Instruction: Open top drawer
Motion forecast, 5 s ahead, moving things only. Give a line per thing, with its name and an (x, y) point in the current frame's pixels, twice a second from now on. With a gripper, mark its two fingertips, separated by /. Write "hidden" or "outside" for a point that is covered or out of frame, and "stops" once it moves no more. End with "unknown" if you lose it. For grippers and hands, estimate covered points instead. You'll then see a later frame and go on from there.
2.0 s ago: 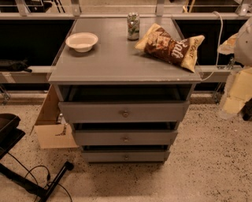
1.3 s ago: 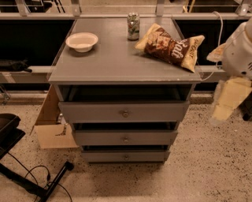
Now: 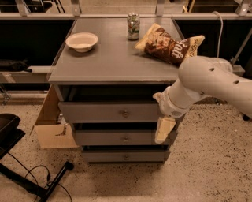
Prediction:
gray top drawer: (124, 104) (124, 104) (124, 104) (124, 104) (124, 104) (124, 104) (124, 105) (124, 106) (124, 106) (124, 108) (124, 109)
robot gripper: (158, 142)/(154, 96) (156, 138)/(152, 96) (153, 135)/(152, 95) (151, 133)/(151, 95) (149, 134)/(150, 97) (148, 132)/(149, 103) (150, 126)/(151, 117) (151, 122)/(152, 117) (152, 121)/(152, 116) (153, 117)/(153, 113) (154, 118)/(154, 114)

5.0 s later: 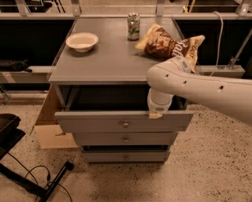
gray top drawer: (124, 109) (125, 110) (125, 111) (125, 112) (125, 112) (125, 112) (125, 112) (125, 113) (125, 117) (125, 122) (125, 127)
robot gripper: (154, 118)/(154, 114) (154, 119)/(154, 115) (155, 120)/(155, 116) (156, 121)/(156, 117) (156, 122)/(156, 118) (160, 134)/(157, 103) (162, 138)/(157, 99) (161, 145)/(158, 116) (159, 144)/(159, 140) (160, 146)/(159, 142) (161, 154)/(161, 150)

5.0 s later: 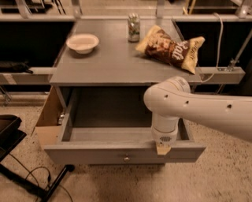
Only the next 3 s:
gray top drawer: (125, 127) (125, 127) (125, 129) (125, 134) (125, 137) stops
robot gripper: (161, 154)/(161, 150) (161, 155)/(161, 151) (162, 159)/(162, 154) (166, 167)/(165, 162) (168, 172)/(167, 167) (168, 174)/(168, 169) (168, 174)/(168, 169)

